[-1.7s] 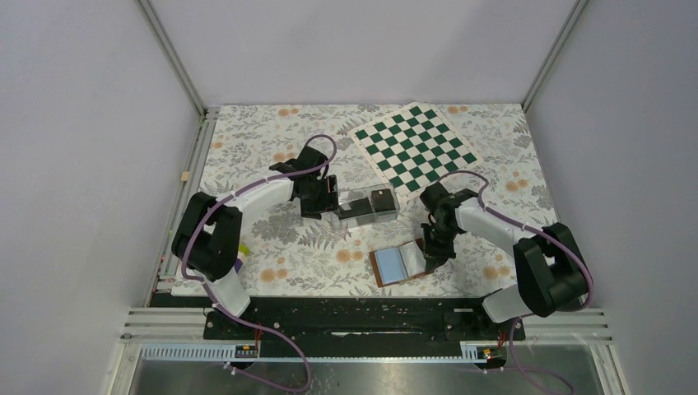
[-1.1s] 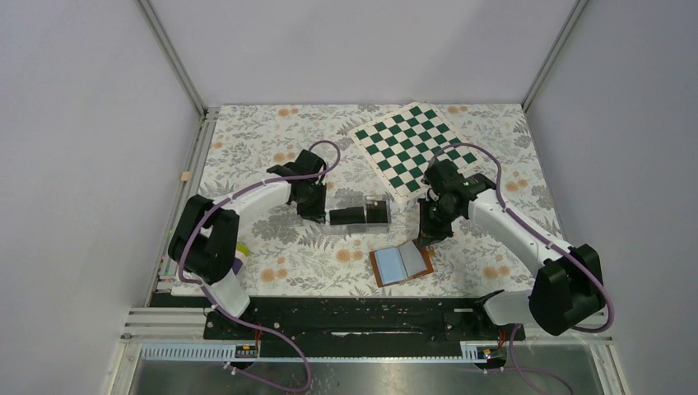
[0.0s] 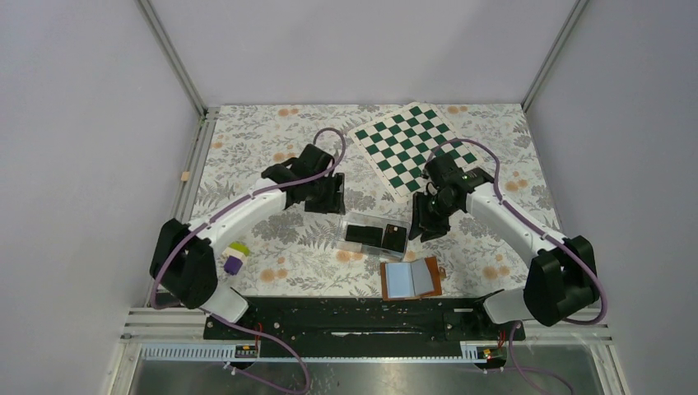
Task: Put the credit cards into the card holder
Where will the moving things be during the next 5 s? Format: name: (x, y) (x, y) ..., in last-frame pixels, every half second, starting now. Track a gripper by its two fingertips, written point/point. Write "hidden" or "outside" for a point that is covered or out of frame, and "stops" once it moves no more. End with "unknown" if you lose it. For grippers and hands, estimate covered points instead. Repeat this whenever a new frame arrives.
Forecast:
robot's left gripper: (328, 212)/(344, 212) (368, 227)/(379, 226) (381, 231)/(386, 230) (379, 235)/(384, 235) (385, 238)/(386, 238) (384, 239)/(388, 240) (384, 238)/(386, 239) (382, 234)/(391, 234) (381, 237)/(386, 237) stops
robot's right gripper: (410, 238)/(421, 239) (403, 239)/(410, 240) (404, 240)/(406, 241) stops

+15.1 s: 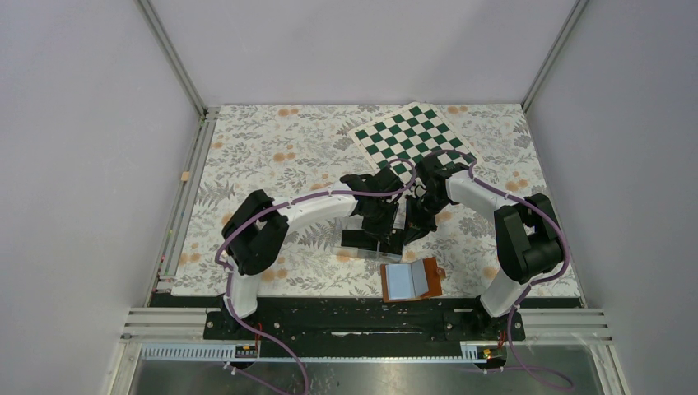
black credit card: (392, 241) (392, 241) (390, 242) (390, 242) (391, 242) (392, 241) (393, 240) (394, 240) (391, 232) (379, 213) (386, 212)
robot's left gripper: (383, 240)/(389, 242) (381, 240)/(388, 242) (380, 238)/(387, 240) (382, 242)/(384, 243) (382, 242)/(383, 242) (384, 239)/(386, 240) (389, 238)/(392, 238) (392, 241)/(395, 241) (389, 229)/(389, 229) (379, 220)/(379, 220) (385, 215)/(385, 215)
robot's right gripper: (403, 243)/(403, 243) (403, 243)/(403, 243) (402, 243)/(402, 244) (402, 243)/(402, 244) (402, 243)/(402, 244) (402, 243)/(402, 244) (402, 244)/(403, 244) (402, 244)/(403, 244) (399, 226)/(413, 229) (391, 223)/(400, 226) (384, 221)/(385, 223)

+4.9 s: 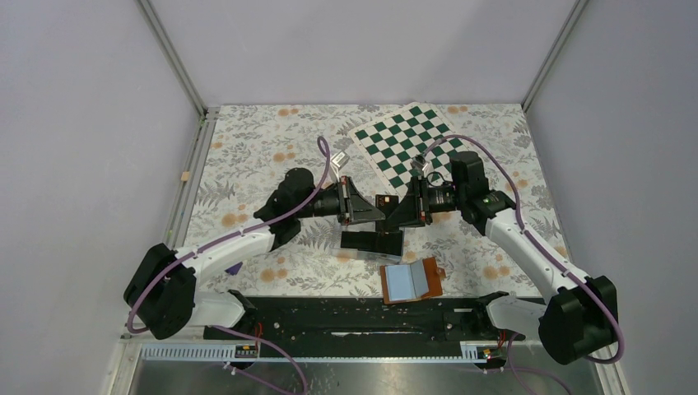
black credit card: (386, 213) (387, 208) (388, 216) (388, 218) (388, 219) (387, 219) (388, 221) (389, 227) (394, 232) (399, 237) (406, 248)
clear plastic card box: (369, 240) (369, 240) (369, 240) (369, 240) (369, 240) (369, 240) (369, 240) (366, 238) (360, 234) (353, 229) (349, 225)
robot's left gripper: (385, 216)/(385, 216) (385, 211)/(386, 211) (385, 217)/(385, 217) (385, 219)/(385, 219) (385, 221)/(385, 221) (386, 222)/(386, 221) (385, 223)/(385, 222) (342, 231)/(354, 228) (327, 242)/(333, 242) (325, 233)/(326, 233) (303, 221)/(315, 220)
robot's right gripper: (385, 222)/(386, 223) (384, 216)/(386, 220) (390, 209)/(390, 212) (391, 219)/(392, 223) (393, 224)/(393, 227) (393, 222)/(393, 224) (389, 223)/(389, 223) (393, 230)/(393, 230) (404, 243)/(404, 243) stops

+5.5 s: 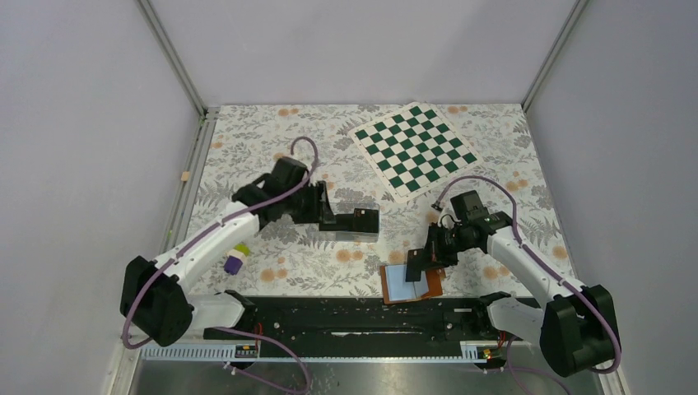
black credit card: (416, 265) (418, 268) (415, 268) (411, 268) (406, 259) (404, 258) (403, 258) (408, 251) (406, 250) (407, 261) (410, 269)
brown card holder with blue sleeves: (411, 280) (410, 281) (401, 285) (399, 283) (395, 269) stops
robot's left gripper: (321, 220)/(334, 220) (365, 271)/(375, 270) (377, 276)/(385, 274) (380, 271)/(381, 271) (374, 258)/(383, 255) (366, 263)/(368, 263) (371, 262)/(371, 262) stops
robot's right gripper: (416, 268)/(416, 268) (421, 268)/(421, 268) (417, 272)/(417, 272) (413, 272)/(413, 272) (407, 262)/(407, 262) (404, 259)/(404, 259) (402, 260)/(402, 260) (409, 255)/(409, 255) (406, 253)/(406, 253) (405, 265)/(405, 265) (406, 272)/(406, 272)

